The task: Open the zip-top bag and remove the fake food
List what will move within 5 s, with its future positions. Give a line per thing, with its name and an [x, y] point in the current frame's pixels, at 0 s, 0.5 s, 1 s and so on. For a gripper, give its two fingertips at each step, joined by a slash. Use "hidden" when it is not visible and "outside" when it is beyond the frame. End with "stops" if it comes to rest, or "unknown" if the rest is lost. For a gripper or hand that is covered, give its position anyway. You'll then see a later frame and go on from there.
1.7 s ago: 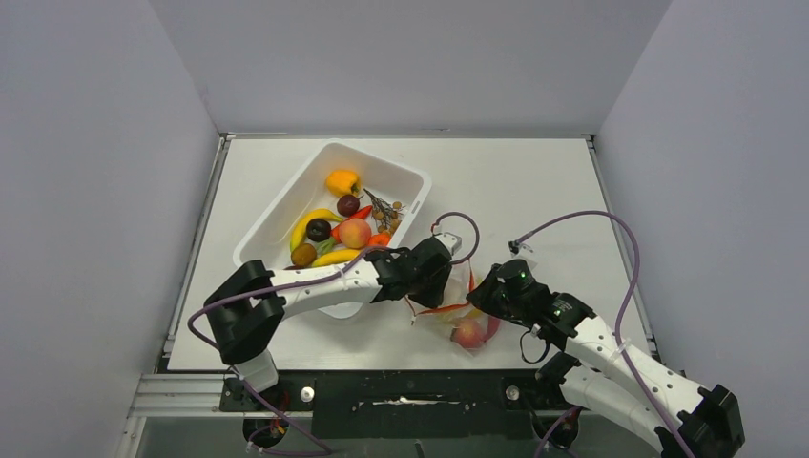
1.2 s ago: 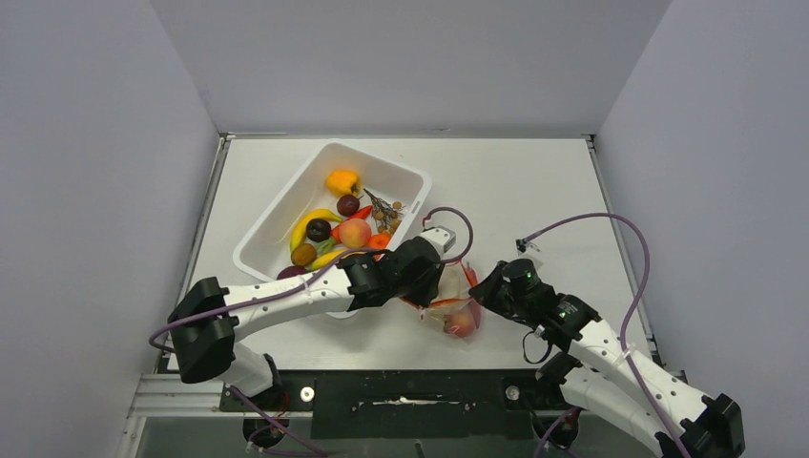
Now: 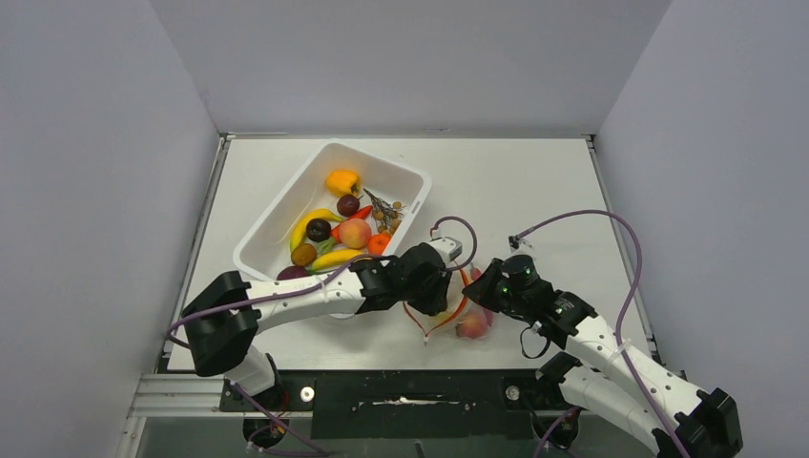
white garlic bulb: [451, 286] [452, 285] [457, 283] [452, 270] [397, 227] [361, 219] [371, 196] [380, 200] stops
robot's left gripper: [442, 304]/[445, 306] [435, 295]/[438, 295] [451, 296]/[454, 297] [451, 284]/[454, 285] [366, 242]/[369, 242] [341, 241]/[344, 240] [368, 202]/[371, 201] [366, 213]/[390, 207] [351, 202]/[379, 192] [342, 219]/[368, 216] [339, 240]/[360, 240]

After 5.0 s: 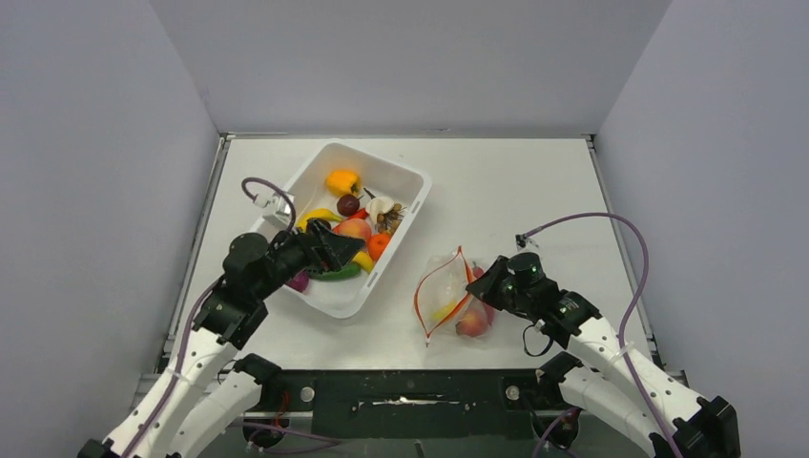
clear zip-top bag with orange zipper: [455, 299] [456, 299] [459, 300] [463, 305] [466, 308] [465, 312] [462, 315] [461, 315] [448, 312] stops
yellow banana: [453, 306] [455, 305] [462, 306] [474, 310] [481, 307] [480, 307] [476, 307] [468, 309] [451, 303] stops
pink peach: [471, 324] [472, 323] [476, 324] [483, 331] [487, 335] [486, 335] [480, 334] [478, 334] [471, 328] stops
red chili pepper: [484, 292] [487, 294] [493, 300] [504, 311] [508, 315] [505, 314] [499, 307] [494, 305] [481, 294] stops
robot's left gripper: [343, 242]/[365, 241] [428, 284]/[454, 299] [439, 281]/[450, 284] [442, 292]/[452, 295] [445, 299]/[456, 301] [447, 305]/[461, 308] [441, 316]/[457, 323] [447, 318]/[456, 325] [428, 312]/[437, 318] [425, 315]/[434, 321] [424, 318]/[430, 323]
robot's right gripper: [469, 288]/[470, 288] [464, 285]/[465, 285] [467, 284]/[468, 284] [472, 279]/[473, 279] [498, 283]/[505, 286] [491, 319]/[492, 320] [485, 317]/[486, 318] [482, 316]/[484, 317] [480, 312]/[481, 313] stops

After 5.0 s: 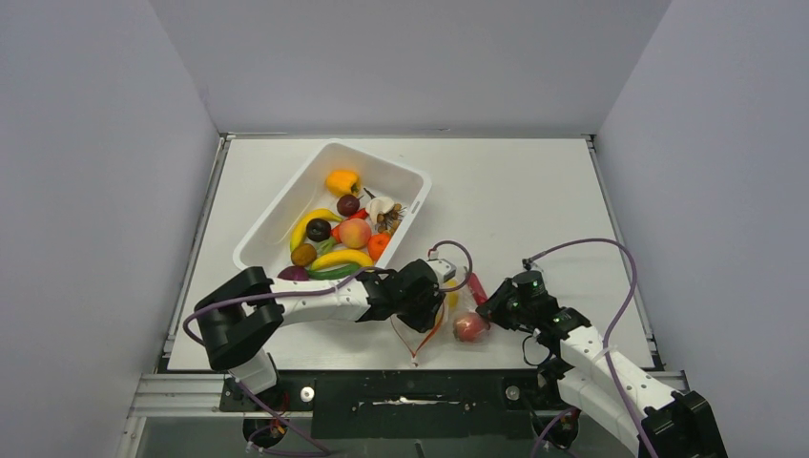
clear zip-top bag with orange zipper: [444, 312] [441, 315] [440, 319] [438, 318] [437, 318] [435, 318] [432, 315] [435, 307] [449, 299] [458, 291] [451, 283]
yellow banana: [446, 306] [441, 307] [437, 309] [434, 308] [431, 307] [427, 306] [426, 305] [425, 311] [421, 317] [419, 308] [401, 274]
pink peach: [469, 328] [466, 328] [467, 331] [466, 329] [465, 326] [464, 324] [463, 321] [465, 317] [471, 308] stops
red chili pepper: [478, 294] [474, 292] [473, 295] [468, 291] [464, 288] [459, 285] [459, 281] [466, 272] [475, 267] stops
robot's left gripper: [423, 318]/[430, 323] [417, 320]/[423, 325] [410, 326]/[416, 331] [403, 331]/[409, 337] [406, 327]/[412, 332] [404, 324]/[411, 329] [404, 322]/[410, 326] [407, 323]/[413, 327] [403, 326]/[408, 332] [399, 317]/[404, 323] [377, 275]/[383, 279]
robot's right gripper: [480, 310]/[481, 311] [480, 308]/[482, 309] [480, 307]/[482, 307] [481, 305]/[483, 306] [459, 287]/[468, 289] [431, 303]/[440, 301] [421, 313]/[430, 310] [436, 301]/[436, 301] [451, 297]/[451, 297] [465, 292]/[465, 292] [465, 292]/[465, 292]

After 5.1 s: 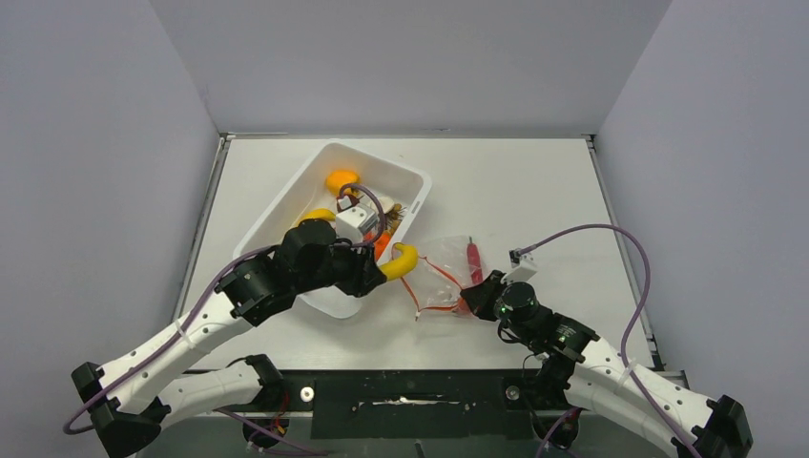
clear zip-top bag with orange zipper: [449, 281] [447, 284] [446, 286] [447, 288] [449, 287] [454, 281] [457, 281] [458, 283] [461, 302] [465, 316] [465, 315]
yellow banana: [397, 264] [405, 264] [397, 249] [342, 240] [311, 270] stops
pink peach: [474, 302] [476, 303] [478, 304] [479, 304] [480, 303] [478, 300] [479, 300] [479, 303] [483, 324] [485, 340] [485, 341]
red chili pepper: [475, 264] [475, 264] [475, 264] [475, 264] [476, 263] [481, 262] [482, 262] [482, 265] [496, 298] [508, 324] [508, 318]
robot's left gripper: [377, 270]/[383, 275] [383, 264]/[387, 268] [381, 252]/[386, 256] [309, 243]/[316, 242] [295, 254]/[321, 246] [390, 258]/[405, 262] [440, 279]/[452, 285] [442, 279]/[452, 282] [437, 284]/[455, 286] [440, 295]/[457, 296] [447, 303]/[463, 306]
robot's right gripper: [465, 292]/[465, 292] [467, 294]/[467, 294] [468, 297]/[468, 297] [470, 298]/[470, 298] [471, 298]/[471, 298] [466, 281]/[466, 281] [468, 281]/[468, 281] [470, 276]/[470, 276] [463, 267]/[463, 267] [490, 278]/[506, 285] [495, 329]/[498, 330]

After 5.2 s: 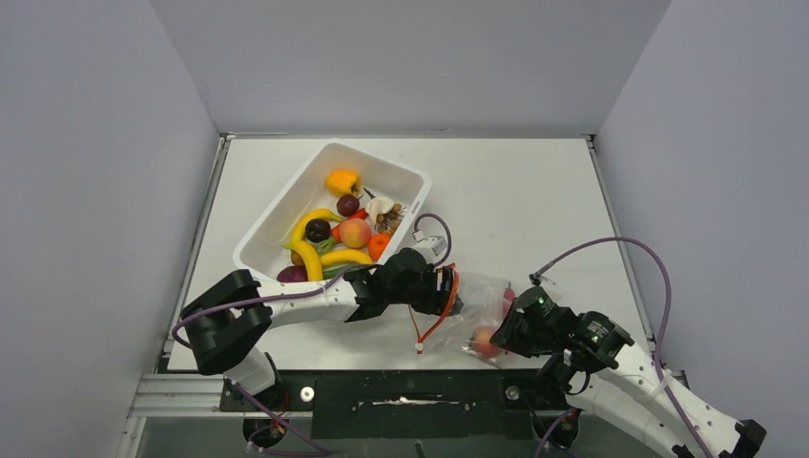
clear zip-top bag with orange zipper: [465, 315] [466, 305] [465, 302] [465, 292] [463, 293] [461, 296] [460, 295] [458, 294] [458, 295] [461, 299] [459, 304]
pink peach: [487, 342] [480, 325] [479, 320] [472, 309] [470, 310] [468, 313] [467, 311] [465, 309] [462, 306] [456, 300] [455, 293]
red chili pepper: [508, 312] [508, 296] [504, 294] [503, 288] [499, 287] [495, 286] [492, 285] [490, 284] [488, 285] [489, 291] [488, 303]
robot's left gripper: [448, 305]/[463, 308] [448, 307]/[465, 310] [446, 304]/[464, 307] [448, 281]/[465, 281] [455, 304]/[474, 307] [453, 309]/[473, 312] [450, 299]/[471, 300] [452, 299]/[473, 300] [461, 295]/[473, 294] [452, 302]/[470, 302] [448, 285]/[471, 285]
robot's right gripper: [493, 341]/[497, 342] [487, 342]/[492, 345] [495, 311]/[498, 314] [491, 316]/[492, 318] [486, 316]/[488, 318] [483, 315]/[485, 317] [493, 293]/[495, 294] [480, 310]/[482, 311] [479, 309]/[481, 311] [499, 277]/[500, 278] [481, 299]/[482, 300]

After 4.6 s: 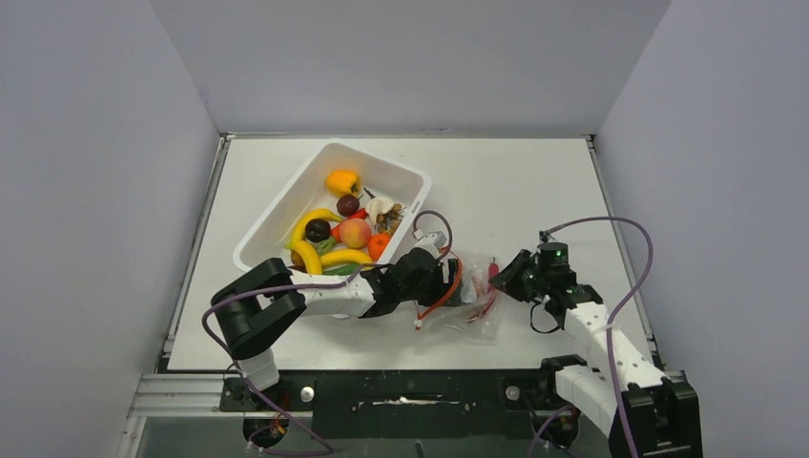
pink peach: [455, 299] [455, 291] [453, 298] [444, 301] [439, 299] [439, 299] [439, 299] [439, 296] stops
red chili pepper: [489, 292] [488, 307] [488, 310] [485, 316] [488, 314] [487, 316] [482, 318] stops
robot's left gripper: [450, 297]/[471, 297] [451, 285]/[474, 286] [449, 299]/[472, 301] [441, 303]/[462, 305] [438, 299]/[460, 300] [438, 299]/[460, 300] [440, 296]/[461, 297] [439, 297]/[461, 298] [439, 295]/[461, 296] [436, 294]/[458, 295] [430, 279]/[451, 280]
robot's right gripper: [491, 282]/[493, 283] [481, 299]/[482, 300] [481, 298]/[482, 300] [482, 294]/[484, 295] [478, 271]/[489, 275] [450, 284]/[463, 286] [441, 285]/[450, 286] [446, 285]/[448, 286] [446, 284]/[449, 284] [447, 283]/[450, 283] [458, 289]/[459, 289]

